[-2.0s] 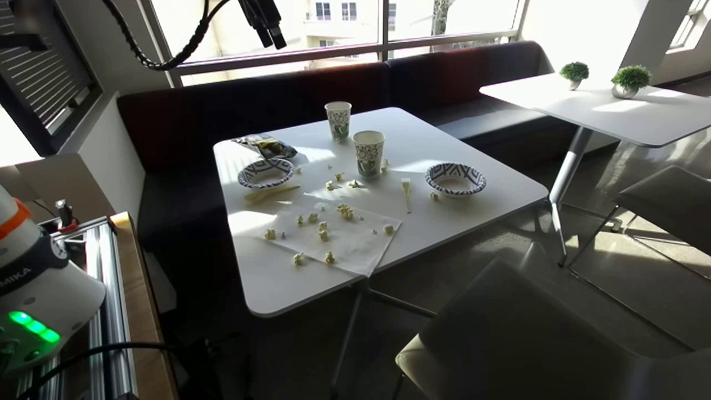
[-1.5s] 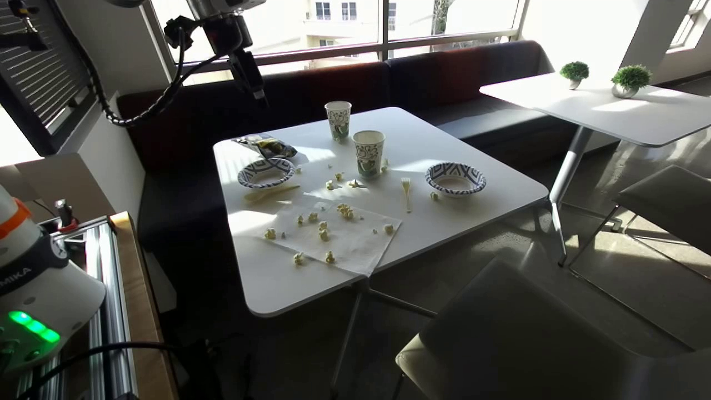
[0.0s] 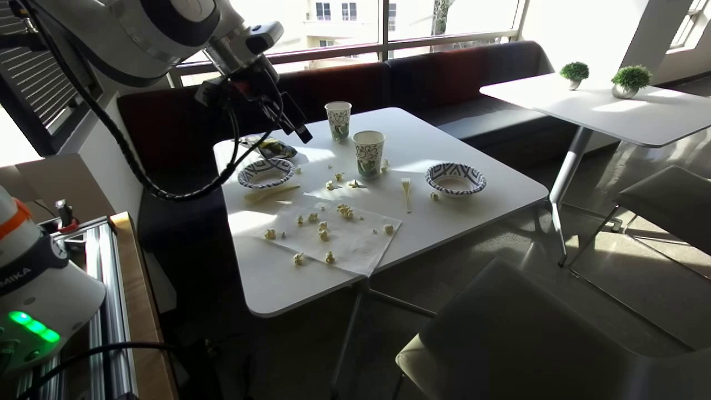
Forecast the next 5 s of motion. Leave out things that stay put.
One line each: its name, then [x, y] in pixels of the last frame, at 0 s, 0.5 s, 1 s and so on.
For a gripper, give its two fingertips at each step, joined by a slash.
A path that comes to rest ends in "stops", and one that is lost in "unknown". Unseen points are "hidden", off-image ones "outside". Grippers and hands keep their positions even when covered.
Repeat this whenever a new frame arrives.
gripper: [309, 140]/[292, 133] [299, 188]/[277, 176] [294, 209]/[270, 199] [288, 213]/[264, 210] [301, 196]/[276, 199] [302, 198]/[278, 202] [303, 206]/[280, 209] [303, 210]/[280, 212] [306, 212]/[283, 214] [304, 212]/[281, 210] [299, 208]/[274, 204]

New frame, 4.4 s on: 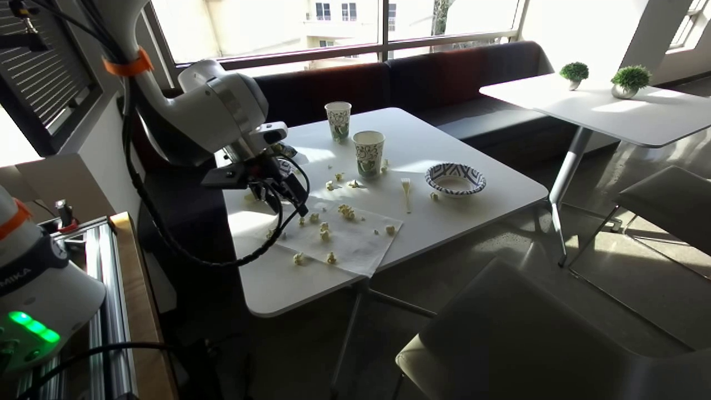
white paper napkin: [332, 233] [332, 233] [332, 233] [331, 233] [326, 231] [318, 227] [317, 226] [314, 225] [312, 224] stops
popcorn cluster: [347, 211] [347, 211] [347, 211] [346, 211] [341, 209] [332, 206] [331, 205] [329, 204] [327, 203] stops
popcorn cluster: [324, 231] [324, 231] [324, 231] [324, 231] [319, 228] [312, 224] [311, 224] [308, 224] [306, 223] stops
popcorn piece: [331, 259] [331, 259] [331, 259] [330, 259] [326, 256] [319, 250] [318, 249] [316, 247] stops
popcorn piece: [390, 230] [390, 230] [390, 230] [389, 230] [384, 227] [375, 221] [374, 220] [371, 218] [369, 218] stops
popcorn piece: [271, 234] [271, 234] [271, 234] [271, 234] [267, 233] [260, 230] [259, 229] [256, 227] [255, 226] [258, 223] [267, 218]
gripper: [305, 212]/[282, 211] [300, 209]/[276, 205] [295, 209]/[270, 203] [294, 212]/[269, 205] [291, 212]/[270, 206] [286, 214]/[272, 209] [285, 214]/[272, 210] [282, 212]/[271, 209] [282, 212]/[271, 208] [279, 211]/[272, 209] [276, 210]/[273, 209]

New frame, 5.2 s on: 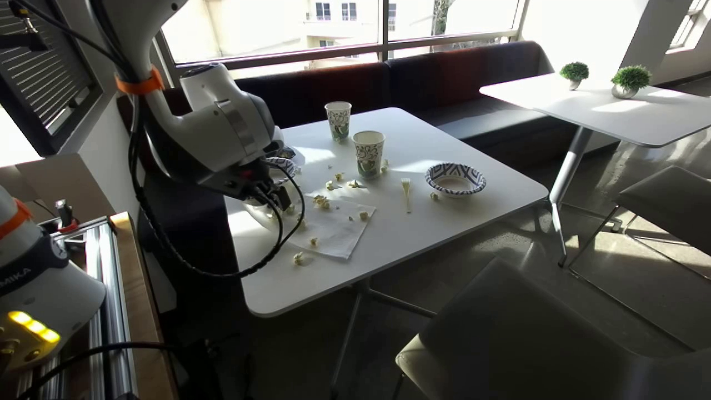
white paper napkin: [308, 222] [306, 220] [306, 220] [306, 219] [305, 218] [301, 217] [299, 219] [314, 221] [335, 223] [351, 223] [344, 217]
popcorn cluster: [321, 202] [316, 202] [315, 203] [317, 202] [316, 200] [311, 202] [304, 208] [313, 207] [338, 208] [361, 209] [364, 202]
popcorn cluster: [301, 223] [298, 224] [298, 224] [298, 222] [299, 226] [297, 231] [294, 233] [307, 235] [328, 236] [345, 235] [340, 226]
popcorn piece: [313, 241] [315, 241] [317, 242] [316, 241] [315, 240] [314, 241] [314, 244] [327, 251] [348, 249] [364, 247] [358, 239]
popcorn piece: [363, 216] [360, 213] [360, 213] [360, 213] [358, 212] [354, 211] [349, 211] [357, 213] [379, 213] [397, 213] [395, 210]
popcorn piece: [270, 216] [284, 218] [284, 216] [281, 214] [290, 218] [294, 224] [289, 230] [306, 229] [325, 230] [340, 229] [336, 219]
gripper: [274, 210]/[273, 210] [269, 213]/[269, 213] [268, 212]/[268, 212] [270, 205]/[270, 205] [270, 194]/[270, 194] [266, 197]/[266, 197] [258, 208]/[258, 208] [275, 205]/[275, 205] [304, 199]/[300, 198] [315, 207]/[315, 207] [306, 193]/[306, 193]

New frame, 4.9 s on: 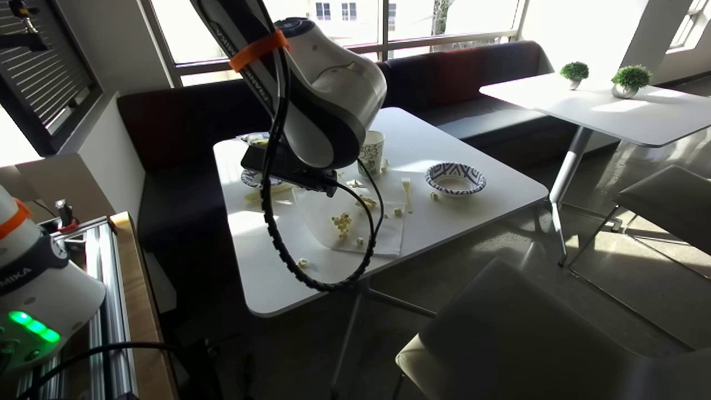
white paper napkin: [345, 219] [332, 204] stops
popcorn cluster: [367, 203] [349, 191] stops
popcorn cluster: [342, 228] [328, 214] stops
popcorn piece: [360, 241] [343, 225] [352, 224] stops
popcorn piece: [398, 212] [379, 199] stops
popcorn piece: [338, 221] [323, 208] stops
gripper: [308, 196]/[308, 196] [294, 183]/[294, 183] [293, 185]/[287, 183] [292, 189]/[288, 187] [286, 192]/[273, 189] [284, 188]/[273, 188] [271, 182]/[259, 182] [276, 181]/[253, 184] [292, 183]/[269, 191] stops

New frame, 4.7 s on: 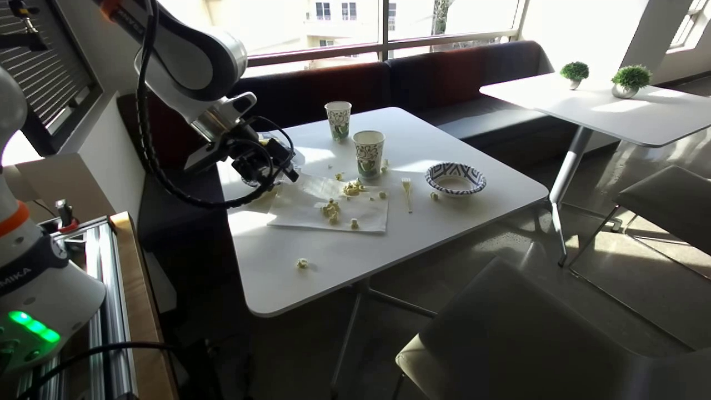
white paper napkin: [329, 206] [329, 206] [329, 206] [330, 206] [330, 206] [329, 204] [318, 202] [301, 201] [284, 199] [275, 202] [279, 206]
popcorn cluster: [352, 189] [352, 189] [353, 189] [353, 189] [353, 189] [354, 189] [345, 187] [330, 187] [315, 188] [306, 191] [308, 192]
popcorn cluster: [331, 213] [331, 213] [332, 213] [332, 213] [332, 213] [333, 213] [324, 210] [306, 210] [288, 210] [276, 216] [281, 216]
popcorn piece: [353, 224] [353, 224] [354, 224] [355, 224] [355, 224] [356, 224] [345, 221] [327, 222] [308, 222] [292, 228] [299, 229]
popcorn piece: [382, 196] [382, 196] [382, 196] [382, 196] [382, 196] [383, 194] [374, 193] [358, 194] [342, 194] [333, 200] [336, 200]
popcorn piece: [327, 209] [327, 209] [327, 209] [328, 209] [328, 209] [328, 209] [319, 207] [302, 206] [286, 206] [277, 210] [280, 210]
gripper: [295, 180]/[272, 189] [292, 184]/[269, 193] [299, 188]/[277, 198] [308, 188]/[286, 198] [308, 191]/[288, 199] [303, 194]/[295, 197] [291, 189]/[289, 190] [266, 179]/[265, 179] [251, 180]/[251, 180] [243, 177]/[242, 177] [247, 184]/[247, 183]

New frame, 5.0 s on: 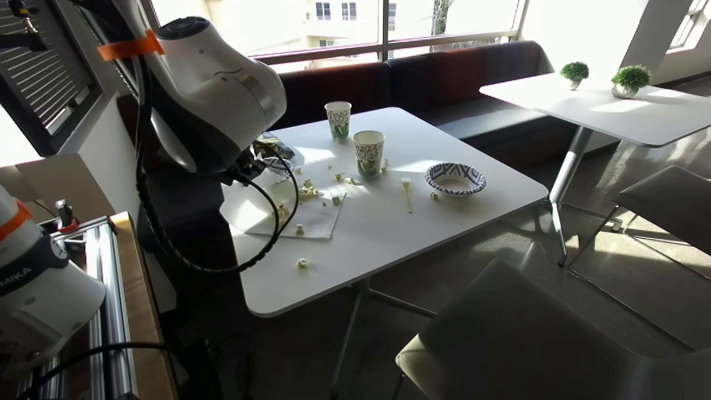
white paper napkin: [279, 206] [289, 212] [302, 216] [306, 215] [309, 214] [313, 213] [318, 217] stops
popcorn cluster: [281, 216] [293, 223] [293, 223] [293, 223] [294, 223] [297, 223] [304, 227] stops
popcorn piece: [299, 229] [319, 231] [321, 230] [321, 230] [321, 230] [324, 230] [332, 229] stops
popcorn piece: [280, 210] [290, 218] [289, 220] [289, 220] [289, 220] [292, 219] [299, 222] [306, 225] stops
gripper: [247, 184]/[247, 183] [258, 196]/[258, 196] [279, 201]/[279, 201] [287, 202]/[287, 202] [288, 201]/[288, 201] [286, 187]/[286, 187] [297, 200]/[296, 200] [299, 210]/[298, 210] [292, 213]/[291, 213] stops

